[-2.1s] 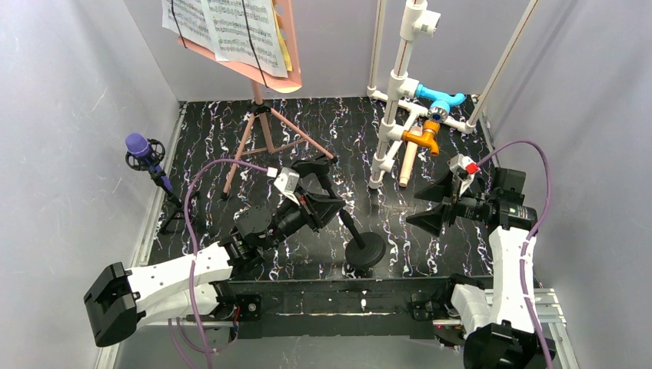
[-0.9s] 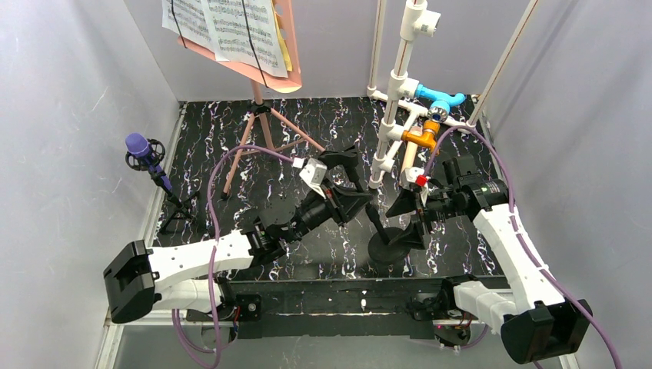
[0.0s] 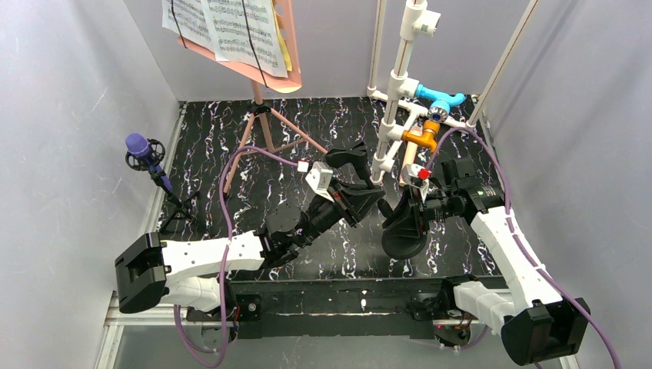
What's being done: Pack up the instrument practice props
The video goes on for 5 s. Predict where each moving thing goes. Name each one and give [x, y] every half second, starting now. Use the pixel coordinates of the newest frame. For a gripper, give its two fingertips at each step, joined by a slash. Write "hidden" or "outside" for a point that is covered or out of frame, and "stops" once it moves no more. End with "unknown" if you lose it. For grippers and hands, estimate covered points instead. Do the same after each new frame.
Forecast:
robot's left gripper: [381, 188]/[382, 188] [359, 181]/[372, 194] [339, 201]/[355, 218] [355, 209]/[370, 232] [362, 208]/[377, 233] [373, 205]/[388, 230] [382, 201]/[397, 225] [385, 202]/[394, 216] [391, 204]/[393, 207] [388, 207]/[393, 209] [385, 205]/[391, 205]

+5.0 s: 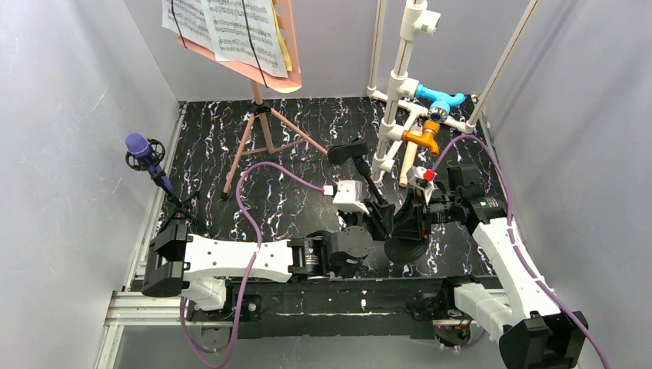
black round-base microphone stand: [382, 203] [385, 201] [387, 205] [388, 213] [388, 213] [387, 210] [388, 204] [391, 197] stops
robot's left gripper: [386, 204]/[391, 205] [377, 214]/[403, 218] [366, 222]/[387, 245] [366, 205]/[380, 234] [389, 206]/[398, 234] [402, 218]/[403, 222] [398, 212]/[401, 215] [392, 201]/[398, 200] [389, 204]/[398, 201] [368, 227]/[400, 233] [347, 223]/[370, 241]
robot's right gripper: [385, 233]/[384, 228] [388, 230]/[388, 225] [388, 235]/[388, 230] [389, 243]/[388, 237] [390, 244]/[389, 238] [390, 244]/[389, 239] [392, 238]/[391, 233] [393, 224]/[394, 219] [394, 224]/[396, 219] [395, 216]/[397, 211] [392, 218]/[393, 213]

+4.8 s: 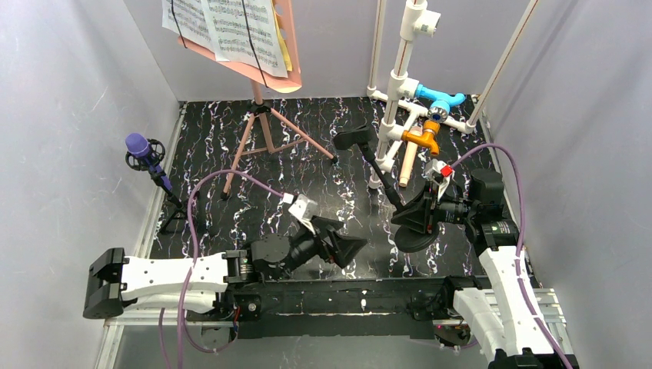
black round-base microphone stand: [390, 191] [389, 194] [389, 195] [389, 196] [389, 196] [389, 196] [389, 195] [394, 190] [398, 181] [400, 180] [404, 202]
robot's left gripper: [344, 222]/[366, 240] [350, 218]/[363, 239] [364, 219]/[373, 240] [380, 209]/[388, 230] [389, 197]/[395, 208] [396, 194]/[400, 200] [394, 197]/[397, 199] [400, 186]/[405, 185] [374, 213]/[405, 212] [362, 205]/[375, 230] [400, 183]/[409, 215]
robot's right gripper: [392, 218]/[393, 214] [390, 222]/[390, 218] [390, 224]/[390, 219] [390, 225]/[390, 220] [390, 225]/[390, 221] [390, 225]/[390, 220] [389, 223]/[390, 219] [398, 207]/[401, 202] [399, 202]/[402, 199] [389, 208]/[389, 204] [394, 220]/[394, 212]

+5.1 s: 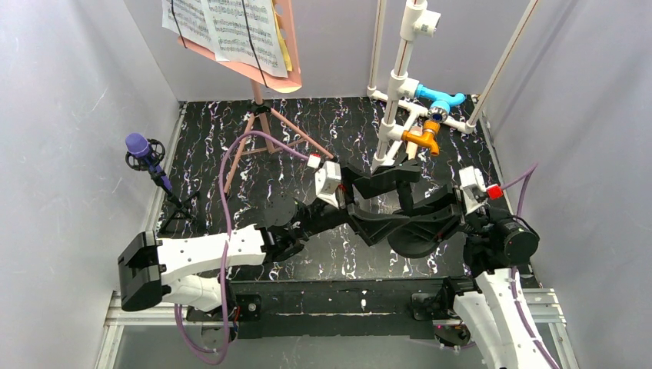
black round-base microphone stand: [406, 212] [402, 208] [398, 207] [394, 209] [392, 211] [391, 213] [392, 215] [402, 214] [412, 213] [422, 212] [441, 209]
robot's left gripper: [399, 184]/[408, 216] [402, 183]/[409, 213] [407, 196]/[409, 200] [404, 197]/[406, 203] [401, 207]/[403, 212] [400, 206]/[403, 211] [402, 203]/[404, 209] [402, 200]/[407, 209] [360, 201]/[374, 228] [320, 208]/[335, 233] [306, 212]/[322, 236]
robot's right gripper: [395, 220]/[394, 212] [390, 217]/[390, 211] [389, 219]/[389, 212] [387, 220]/[388, 211] [386, 225]/[390, 205] [386, 223]/[389, 207] [385, 222]/[388, 206] [386, 220]/[386, 214] [394, 215]/[396, 210] [408, 214]/[411, 210] [420, 215]/[424, 211]

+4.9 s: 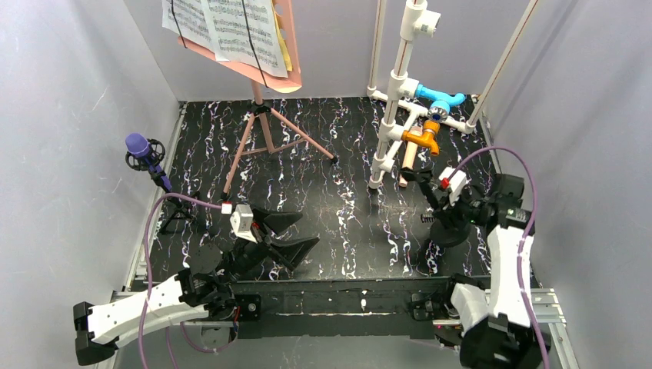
black round-base microphone stand: [438, 209] [451, 209] [461, 193] [463, 178] [462, 169] [457, 164] [452, 155] stops
robot's left gripper: [303, 213]/[319, 237] [301, 214]/[318, 237] [300, 214]/[317, 237] [300, 215]/[317, 237] [299, 215]/[317, 237] [299, 215]/[319, 236] [300, 212]/[321, 233] [300, 211]/[321, 232] [297, 211]/[317, 231] [293, 213]/[314, 233] [280, 218]/[304, 238]
robot's right gripper: [432, 213]/[436, 208] [447, 217]/[450, 213] [457, 193]/[461, 189] [457, 179]/[462, 176] [458, 169]/[463, 167] [449, 164]/[453, 162] [445, 153]/[450, 151] [441, 150]/[445, 148] [438, 162]/[454, 155] [450, 178]/[474, 167] [448, 205]/[472, 191]

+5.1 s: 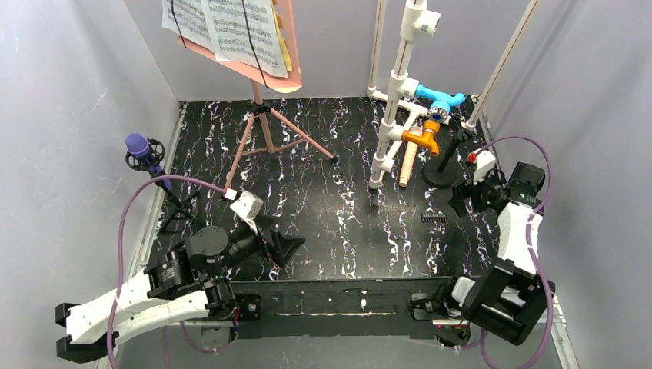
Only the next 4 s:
robot's left gripper: [283, 217]/[306, 237] [271, 221]/[296, 239] [261, 222]/[287, 237] [250, 221]/[278, 235] [237, 212]/[269, 224] [201, 206]/[236, 212] [198, 200]/[236, 209] [198, 200]/[235, 210] [199, 194]/[237, 204]
robot's right gripper: [449, 201]/[473, 188] [441, 215]/[460, 199] [418, 233]/[428, 210] [402, 244]/[403, 216] [389, 258]/[385, 230] [386, 255]/[384, 227] stops

